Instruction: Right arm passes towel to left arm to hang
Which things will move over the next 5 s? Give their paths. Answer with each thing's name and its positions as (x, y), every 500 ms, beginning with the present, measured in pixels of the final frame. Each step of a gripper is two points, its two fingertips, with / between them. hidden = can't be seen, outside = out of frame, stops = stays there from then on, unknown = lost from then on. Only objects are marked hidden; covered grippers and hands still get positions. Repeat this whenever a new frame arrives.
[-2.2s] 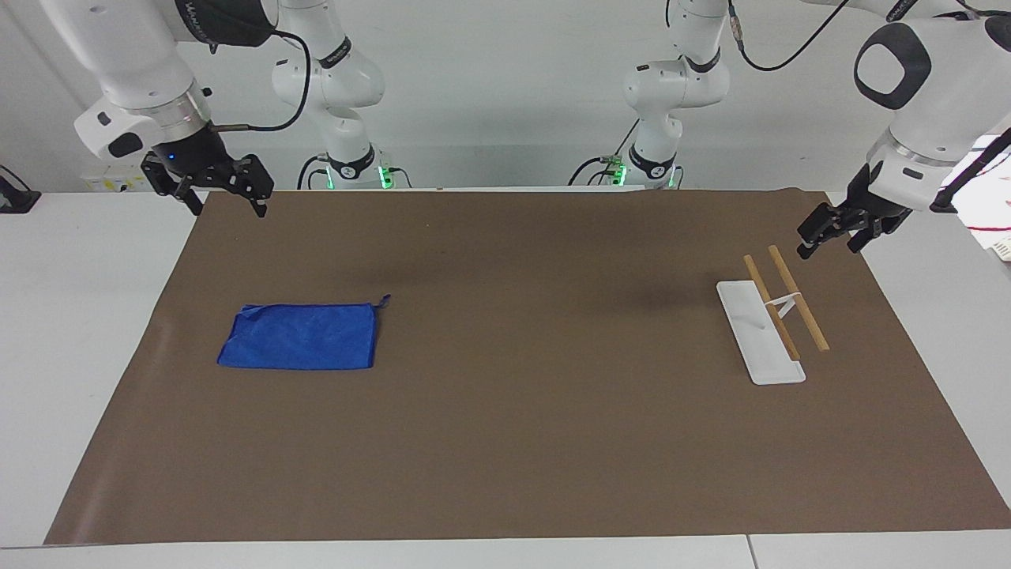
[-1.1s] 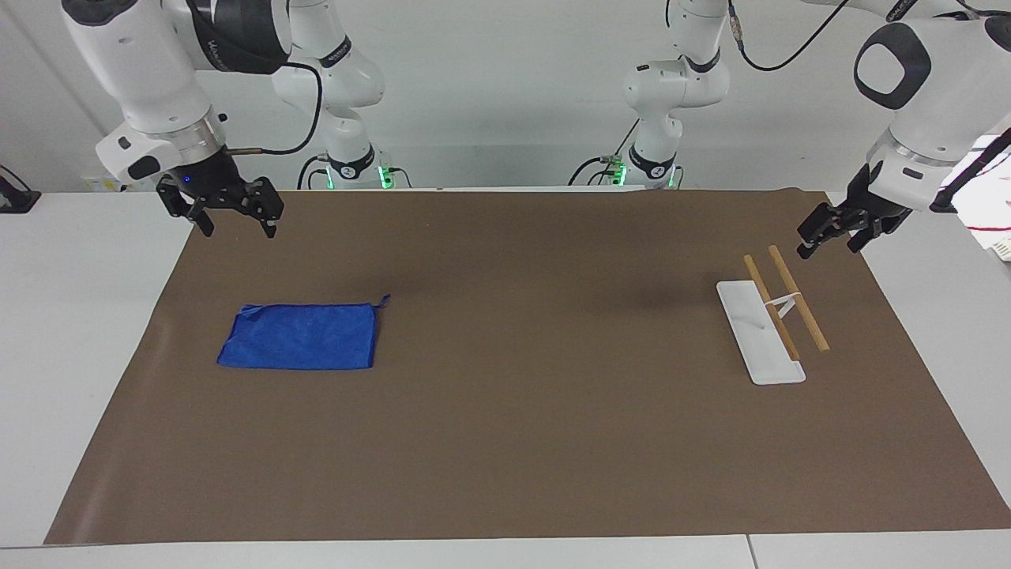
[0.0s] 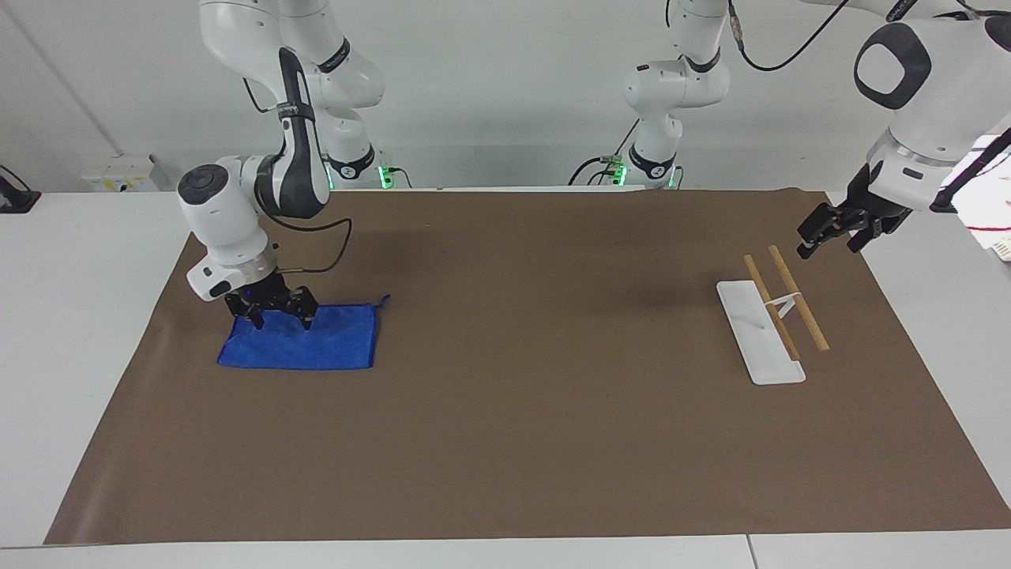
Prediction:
blue towel: (302, 337) (302, 337) (303, 337) (323, 339) (371, 338) (450, 333) (546, 325) (603, 299) (641, 269) (657, 252) (657, 255)
robot's left gripper: (805, 255)/(852, 249) (805, 255)/(852, 249) (805, 255)/(852, 249) (805, 255)/(852, 249) (805, 255)/(852, 249) (805, 255)/(852, 249) (793, 255)/(841, 251) (778, 256)/(823, 251) (738, 288)/(760, 271) (701, 309)/(711, 281) (692, 301)/(696, 266)
robot's right gripper: (261, 329)/(305, 329) (273, 342)/(315, 342) (288, 346)/(304, 345) (307, 340)/(309, 340) (343, 324)/(344, 324) (426, 312)/(427, 312) (531, 306)/(532, 306) (591, 279)/(592, 279) (632, 248)/(633, 248) (651, 230)/(652, 230) (649, 234)/(650, 234)

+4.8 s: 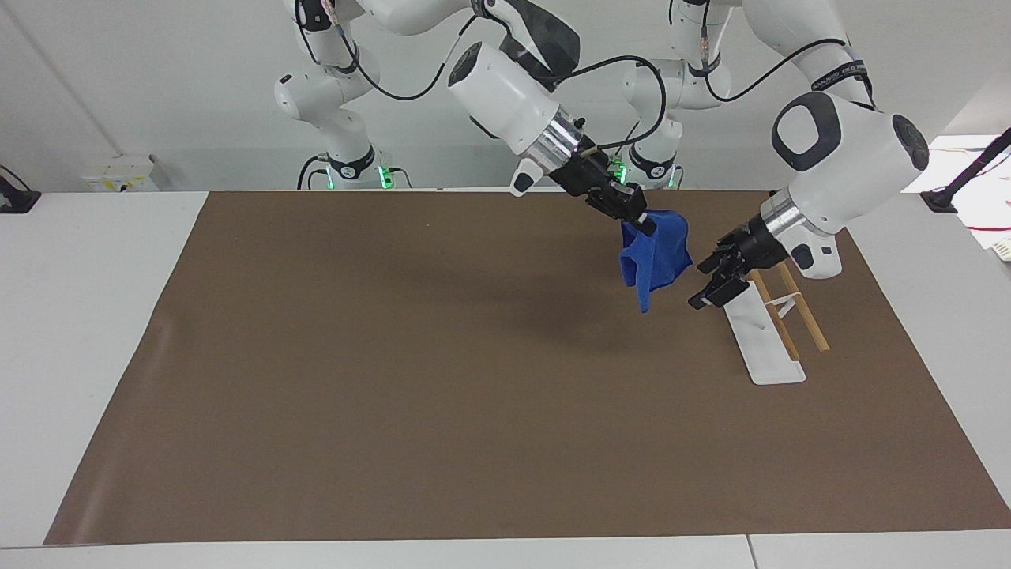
blue towel: (656, 253) (659, 258) (660, 262) (662, 261) (665, 262) (662, 282) (725, 322) (747, 325) (795, 318) (797, 316) (768, 328)
robot's left gripper: (695, 305)/(702, 272) (687, 296)/(687, 259) (691, 293)/(685, 257) (684, 296)/(681, 285) (690, 288)/(690, 287) (694, 290)/(694, 289) (733, 310)/(733, 309) (797, 312)/(796, 312) (861, 301)/(860, 300) (852, 300)/(850, 299) (797, 307)/(796, 306)
robot's right gripper: (650, 231)/(651, 231) (650, 237)/(651, 237) (653, 238)/(654, 239) (653, 239)/(654, 240) (653, 240)/(654, 240) (637, 255)/(646, 256) (522, 318)/(564, 315) (381, 339)/(431, 339) (291, 305)/(344, 312) (202, 234)/(260, 241) (205, 220)/(261, 228)

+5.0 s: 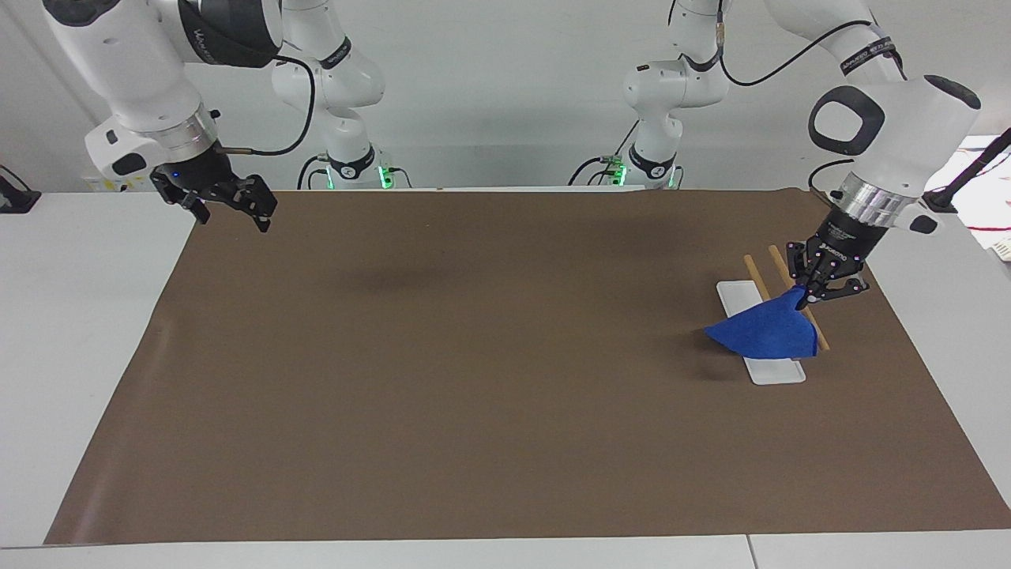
blue towel: (769, 329) (764, 321) (792, 321) (812, 316) (807, 319) (794, 323) (782, 330) stops
robot's left gripper: (799, 308)/(798, 307) (792, 295)/(790, 294) (836, 287)/(835, 286) (875, 279)/(874, 278) (859, 289)/(858, 288) (853, 284)/(851, 283) (896, 286)/(854, 269) (917, 293)/(879, 266) (859, 305)/(867, 283) (796, 295)/(832, 279) (809, 264)/(853, 252)

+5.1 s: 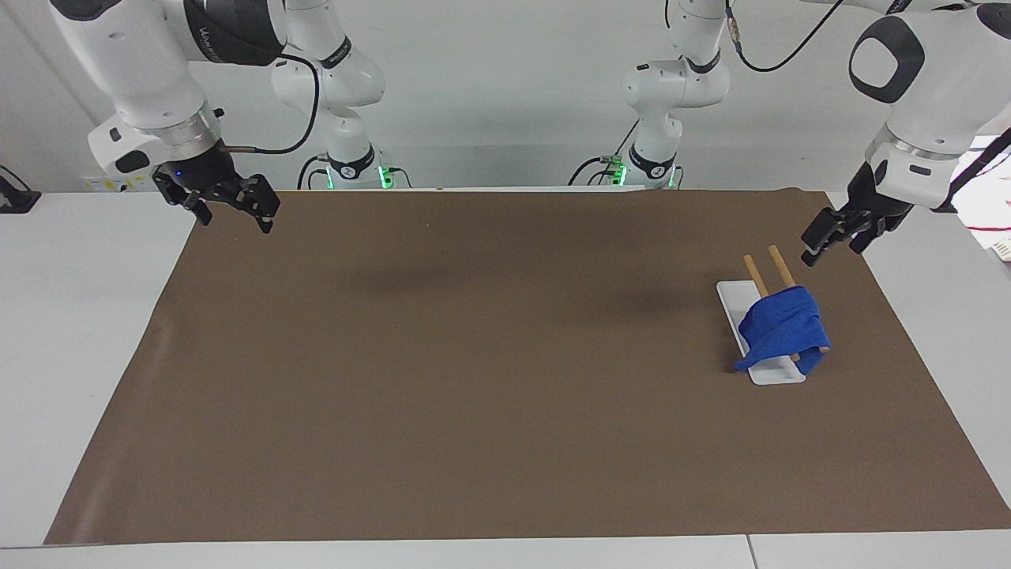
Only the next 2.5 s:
robot's left gripper: (810, 262)/(854, 250) (792, 244)/(837, 234) (783, 241)/(829, 233) stops

